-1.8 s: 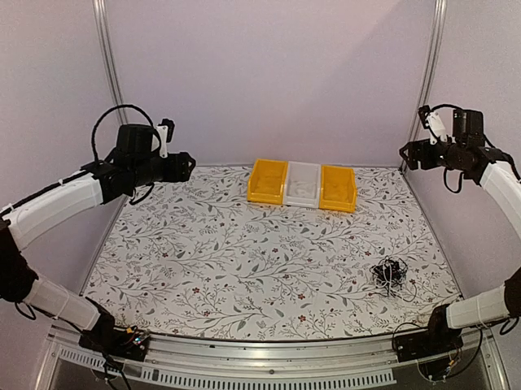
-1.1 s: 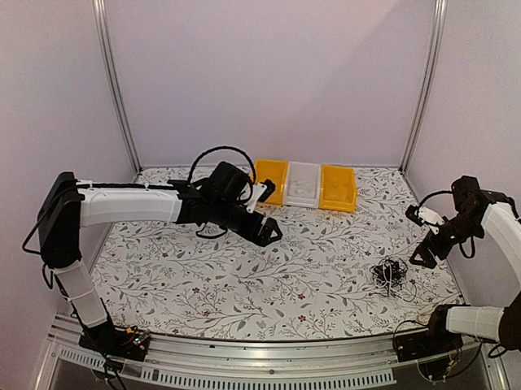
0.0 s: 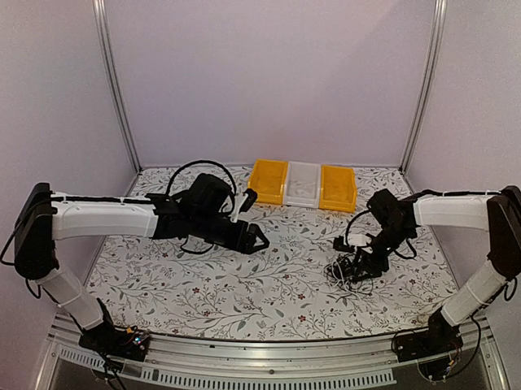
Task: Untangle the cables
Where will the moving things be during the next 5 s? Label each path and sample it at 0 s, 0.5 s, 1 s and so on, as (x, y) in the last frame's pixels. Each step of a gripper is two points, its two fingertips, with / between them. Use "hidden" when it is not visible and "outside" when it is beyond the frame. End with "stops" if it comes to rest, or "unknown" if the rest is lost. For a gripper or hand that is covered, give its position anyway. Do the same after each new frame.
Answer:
tangle of black cables: (347, 271) (302, 266) (301, 265) (301, 265) (301, 265) (300, 265) (296, 265) (262, 273) (254, 274) stops
white cable: (345, 280) (306, 278) (304, 278) (304, 278) (301, 280) (296, 279) (285, 261) (265, 242) (271, 178) (309, 127) (321, 135)
white cable: (344, 273) (305, 269) (304, 267) (304, 267) hidden hidden (297, 266) (265, 276) (257, 275) stops
white cable: (344, 273) (303, 269) (302, 268) (302, 268) hidden hidden (295, 267) (264, 277) (255, 277) stops
thin black cable: (348, 273) (304, 268) (303, 267) (303, 266) hidden hidden (296, 265) (263, 274) (256, 275) (257, 278) (257, 281)
robot's left gripper: (250, 241)/(268, 245) (236, 237)/(255, 242) (249, 255)/(265, 263) (242, 273)/(257, 281) (214, 258)/(232, 258) (199, 250)/(216, 249) (209, 226)/(227, 229) (245, 196)/(259, 215) (270, 256)/(273, 261) (263, 275)/(268, 282) (260, 232)/(273, 244)
robot's right gripper: (354, 280)/(354, 266) (304, 250)/(303, 231) (351, 273)/(350, 262) (328, 297)/(323, 286) (275, 322)/(270, 309) (266, 320)/(264, 311) (242, 251)/(242, 251) (249, 168)/(249, 168) (260, 105)/(260, 105) outside (285, 65)/(285, 65)

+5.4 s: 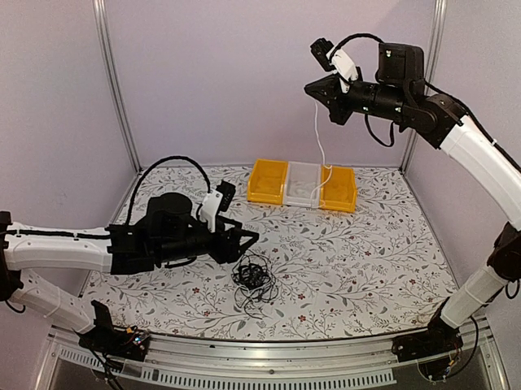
white cable: (322, 159) (335, 160) (345, 166) (342, 186) (341, 189) (340, 192) stops
robot's left gripper: (241, 226)/(258, 237) (235, 227)/(252, 235) (228, 225)/(246, 232) (222, 225)/(240, 230) (223, 229)/(241, 234) (230, 233)/(249, 238) (231, 234)/(250, 239) (231, 233)/(250, 239) (227, 244)/(245, 248) (228, 266)/(245, 270) (236, 256)/(253, 257)
robot's right gripper: (306, 89)/(306, 89) (334, 91)/(334, 91) (333, 109)/(334, 109) (329, 150)/(329, 150) (332, 163)/(332, 163) (331, 157)/(331, 157) (333, 182)/(334, 181) (334, 165)/(344, 158) (347, 180)/(356, 164) (323, 243)/(322, 230) (293, 261)/(291, 246)

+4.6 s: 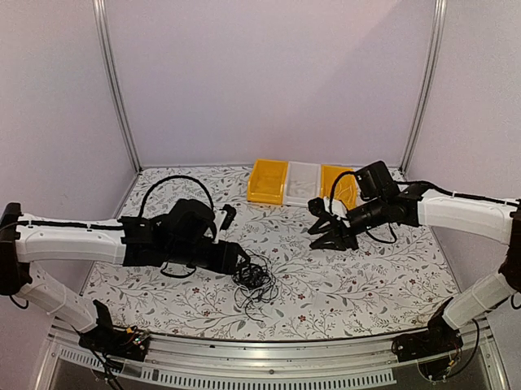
tangle of black cables: (254, 278) (254, 278) (254, 278) (254, 278) (254, 277) (253, 275) (253, 272) (248, 270) (253, 268) stops
white cable: (256, 280) (256, 280) (256, 280) (256, 280) (256, 262) (256, 240) (256, 201) (252, 64) (280, 158) (322, 148) (330, 165)
thin black cable: (256, 283) (256, 283) (256, 283) (256, 283) (255, 282) (255, 280) (254, 277) (250, 274) (255, 272) stops
robot's left gripper: (233, 257)/(250, 261) (221, 265)/(239, 263) (204, 261)/(222, 257) (204, 260)/(224, 257) (217, 254)/(237, 255) (253, 238)/(270, 245) (259, 251)/(271, 257) (256, 254)/(266, 260) (263, 236)/(277, 244) (261, 224)/(277, 230) (256, 225)/(272, 230)
robot's right gripper: (310, 247)/(309, 234) (286, 263)/(283, 247) (271, 265)/(267, 249) (268, 268)/(264, 258) (256, 254)/(256, 254) (251, 211)/(251, 211) (263, 142)/(263, 142) (307, 25)/(307, 25) (302, 115)/(302, 115) (339, 111)/(339, 111) (349, 131)/(349, 131)

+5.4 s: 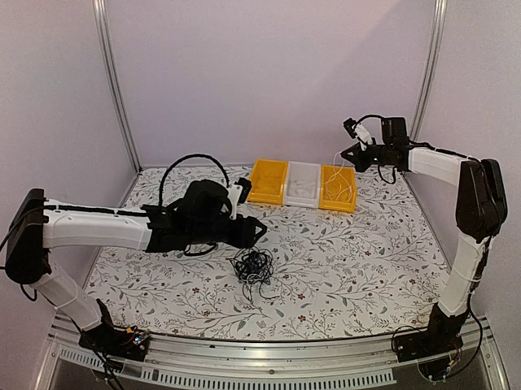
tangle of black cables: (253, 267) (253, 267) (253, 267) (253, 267) (253, 267) (253, 267) (253, 267) (253, 267) (253, 267) (257, 265) (262, 261)
white cable: (335, 178) (338, 185) (338, 192) (339, 191) (339, 191) (339, 191) hidden hidden hidden hidden (339, 191)
white cable: (254, 272) (254, 272) (254, 272) (254, 272) (254, 272) (254, 272) (254, 272) (254, 272) (254, 272) (259, 259) (267, 220)
thin black cable: (255, 271) (255, 271) (255, 271) (255, 271) (255, 271) (255, 271) (255, 271) (255, 271) (255, 271) (261, 268) (272, 263)
robot's left gripper: (249, 225)/(266, 230) (247, 227)/(264, 231) (247, 227)/(264, 232) (241, 232)/(261, 236) (235, 238)/(254, 242) (222, 243)/(240, 244) (225, 244)/(242, 245) (227, 241)/(245, 240) (227, 240)/(244, 240) (262, 222)/(282, 231) (271, 237)/(284, 240)
robot's right gripper: (342, 154)/(342, 154) (345, 162)/(345, 162) (339, 183)/(339, 183) (340, 179)/(345, 176) (347, 159)/(353, 153) (340, 198)/(343, 193) (293, 233)/(294, 229) (277, 248)/(278, 245) (271, 253)/(271, 253) (275, 225)/(275, 225) (280, 192)/(280, 192)

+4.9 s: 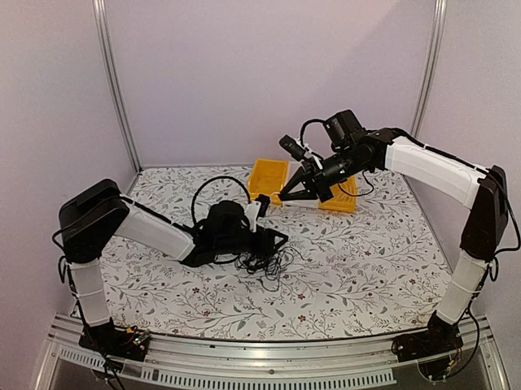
white cable: (267, 234) (290, 115) (303, 126) (313, 157) (331, 165) (339, 175) (339, 182) (339, 188) stops
robot's left gripper: (272, 233)/(286, 238) (266, 242)/(277, 244) (266, 231)/(279, 235) (266, 213)/(281, 216) (263, 209)/(279, 213) (260, 214)/(275, 218) (259, 215)/(275, 219) (258, 218)/(274, 222) (257, 220)/(273, 224) (255, 223)/(271, 226) (249, 221)/(266, 227)
robot's right gripper: (280, 198)/(280, 198) (315, 58)/(315, 58) (312, 86)/(312, 86) (327, 126)/(327, 126) (343, 132)/(343, 132) (353, 147)/(353, 147) (356, 155)/(356, 155) (346, 175)/(346, 175) (340, 183)/(340, 183) (341, 186)/(341, 186) (346, 183)/(353, 179)

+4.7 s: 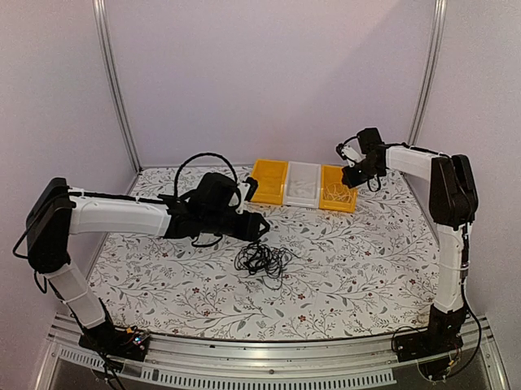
thin black cable: (272, 262) (272, 262) (272, 262) (272, 262) (272, 261) (273, 260) (272, 245) (271, 228) (269, 223) (264, 219) (251, 171)
robot's left gripper: (252, 224)/(269, 228) (246, 219)/(263, 224) (241, 237)/(256, 242) (226, 242)/(243, 245) (220, 239)/(237, 239) (221, 238)/(238, 238) (240, 231)/(255, 239) (269, 201)/(279, 210) (270, 201)/(270, 201) (259, 173)/(259, 173) (252, 123)/(252, 123)
robot's right gripper: (342, 182)/(344, 181) (352, 178)/(361, 172) (336, 183)/(340, 176) (280, 245)/(282, 237) (271, 250)/(275, 245) (271, 242)/(271, 242) (270, 198)/(270, 198) (264, 148)/(264, 148) (269, 151)/(269, 150) (273, 239)/(279, 220) (256, 242)/(257, 241)

